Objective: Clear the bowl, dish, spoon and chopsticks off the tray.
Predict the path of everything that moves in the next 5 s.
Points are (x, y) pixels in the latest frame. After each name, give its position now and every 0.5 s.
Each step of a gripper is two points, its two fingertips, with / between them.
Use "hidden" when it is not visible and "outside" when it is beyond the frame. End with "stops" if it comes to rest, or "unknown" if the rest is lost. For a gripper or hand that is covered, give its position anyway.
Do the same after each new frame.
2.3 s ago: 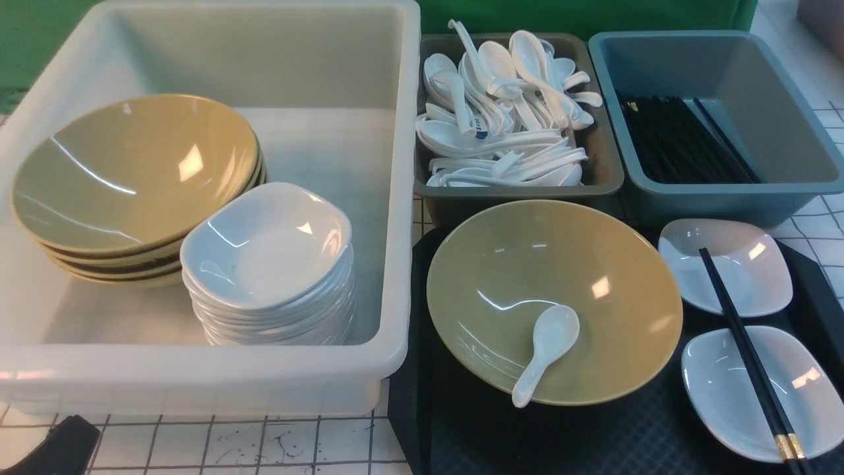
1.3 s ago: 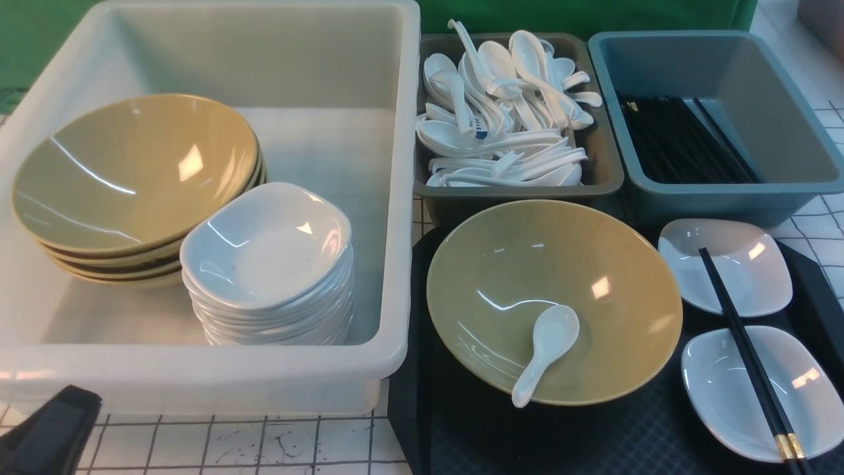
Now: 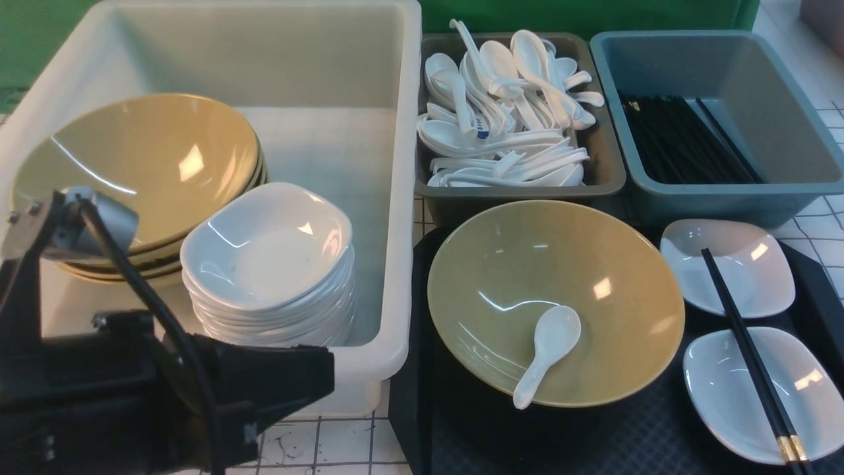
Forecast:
pair of black chopsticks: (756, 364) (756, 364) (756, 364) (755, 364) (752, 365) (738, 257) (714, 83) (702, 94) (705, 137) stops
robot's left gripper: (322, 374)/(322, 374) (432, 325)/(432, 325) (440, 336)/(440, 336) (434, 328)/(434, 329) (434, 329)/(434, 329) (433, 303)/(434, 303) (410, 149)/(411, 149) (411, 156)/(412, 156) (426, 234)/(427, 234) (421, 297)/(421, 297) (418, 296)/(418, 297)
robot's right gripper: outside outside (796, 349)/(825, 342) (738, 366)/(782, 356) (733, 392)/(760, 385) (771, 308)/(786, 303) (709, 75)/(722, 74) (683, 92)/(702, 93) (707, 78)/(738, 76) (712, 262)/(727, 254) (676, 423)/(720, 381)

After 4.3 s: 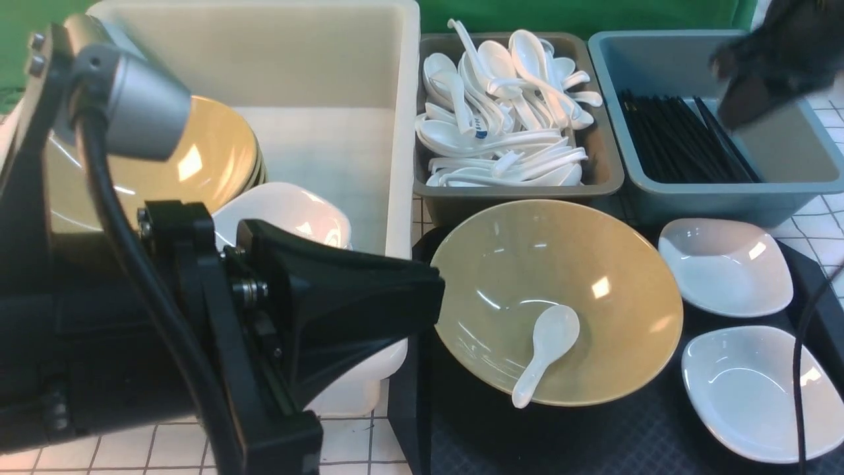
small white dish: (764, 393) (764, 393) (769, 388) (674, 326) (419, 192) (261, 208) (261, 239) stops
robot's left gripper: (428, 295)/(428, 296) (418, 296)/(418, 296) (418, 296)/(418, 297) (411, 308)/(411, 308) (210, 277)/(210, 277) outside outside outside (228, 329)/(228, 329) (317, 270)/(317, 270) (319, 269)/(319, 269)
robot's right gripper: (723, 91)/(732, 89) (695, 422)/(732, 388) (682, 412)/(720, 378) (723, 405)/(729, 399) (496, 179)/(499, 172) (263, 225)/(262, 218) (267, 249)/(263, 237) (280, 256)/(265, 187) (590, 187)/(606, 160) (704, 293)/(737, 255) (663, 295)/(691, 259)

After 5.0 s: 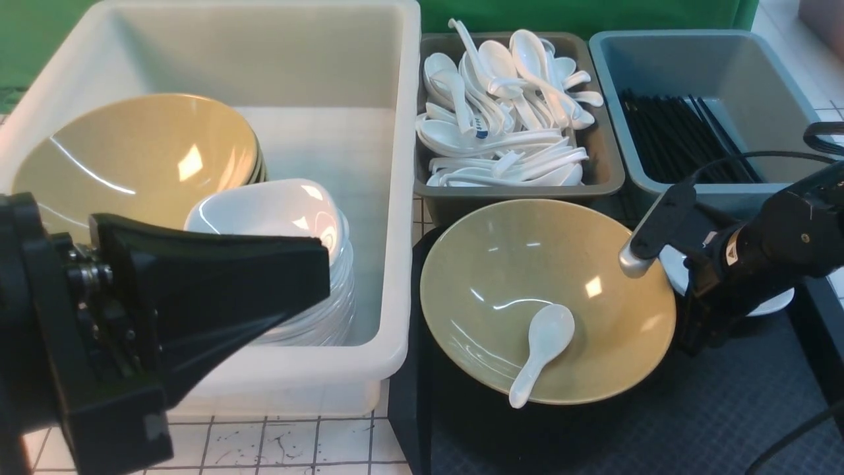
small white dish: (725, 267) (729, 264) (711, 230) (457, 151) (247, 201) (253, 221) (257, 234) stops
robot's left gripper: (319, 269)/(319, 269) (319, 293)/(319, 293) (308, 305)/(308, 305) (102, 266)/(102, 266) outside outside outside (164, 339)/(164, 339) (418, 338)/(418, 338) (583, 355)/(587, 356) (519, 346)/(565, 363)
robot's right gripper: (663, 295)/(691, 259) (678, 285)/(686, 271) (758, 300)/(762, 295) (392, 129)/(393, 119) (230, 218)/(229, 210) (256, 259)/(247, 227) (323, 230)/(331, 148) (544, 168)/(582, 143) outside outside outside

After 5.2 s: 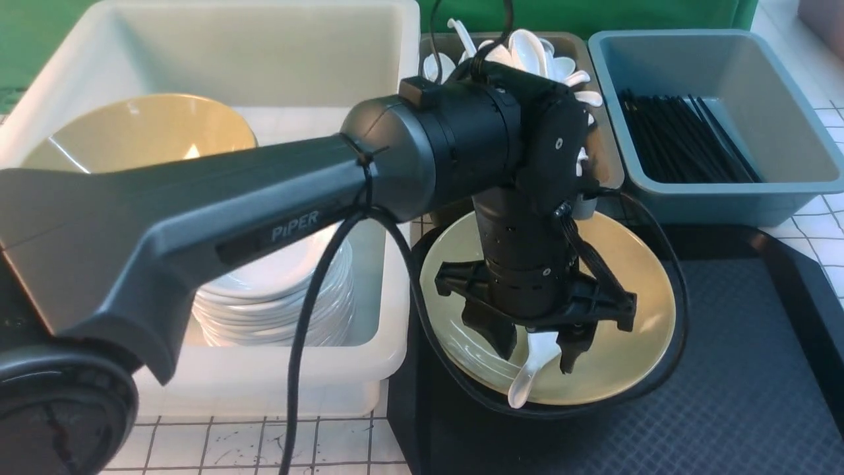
white soup spoon: (543, 350) (541, 353) (557, 265) (526, 79) (454, 38) (448, 54) (447, 59) (449, 62) (451, 61) hidden (451, 61)
robot's left gripper: (522, 349)/(568, 364) (511, 373)/(553, 390) (548, 300)/(556, 303) (527, 74)/(535, 75) (449, 31)/(456, 30) (453, 53)/(459, 52) (450, 51)/(462, 48) (429, 36)/(469, 26) (455, 26)/(465, 24) (581, 336)/(582, 336) (570, 359)/(612, 418)

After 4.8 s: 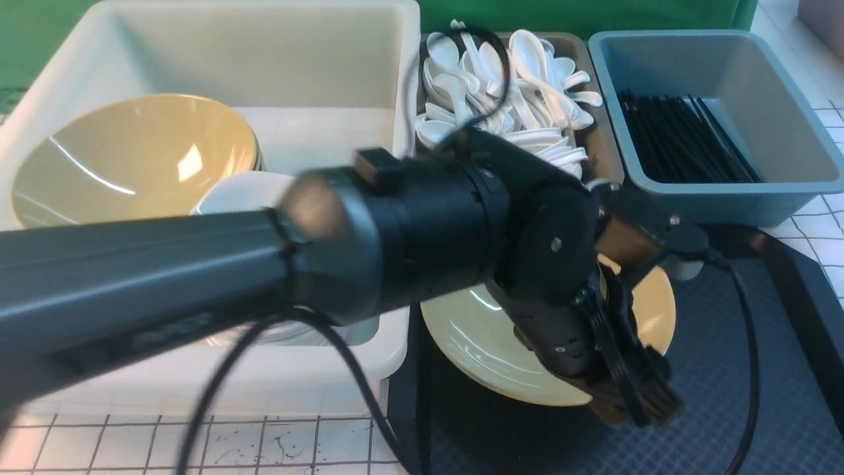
large tan bowl: (547, 302) (531, 286) (379, 180) (246, 100) (190, 125) (134, 149) (127, 158) stops
robot's left gripper: (597, 362)/(634, 402) (563, 366)/(577, 394) (688, 389)/(689, 391) (260, 61)/(262, 63) (183, 112)/(185, 114) (202, 137)/(213, 145) (207, 61)/(276, 93) (133, 227)/(133, 227) (169, 363)/(169, 363) (195, 427)/(195, 427) outside

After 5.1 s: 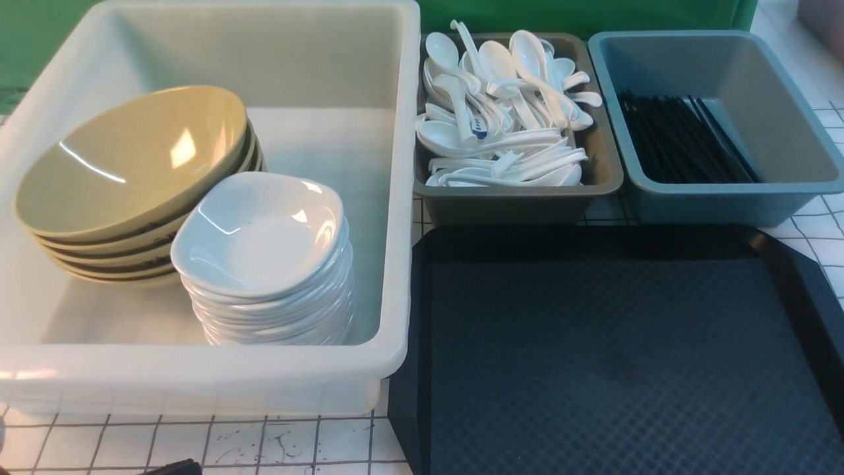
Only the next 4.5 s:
robot's left gripper: outside outside outside outside (196, 467)/(196, 467) (89, 435)/(89, 435) (98, 435)/(98, 435) stops

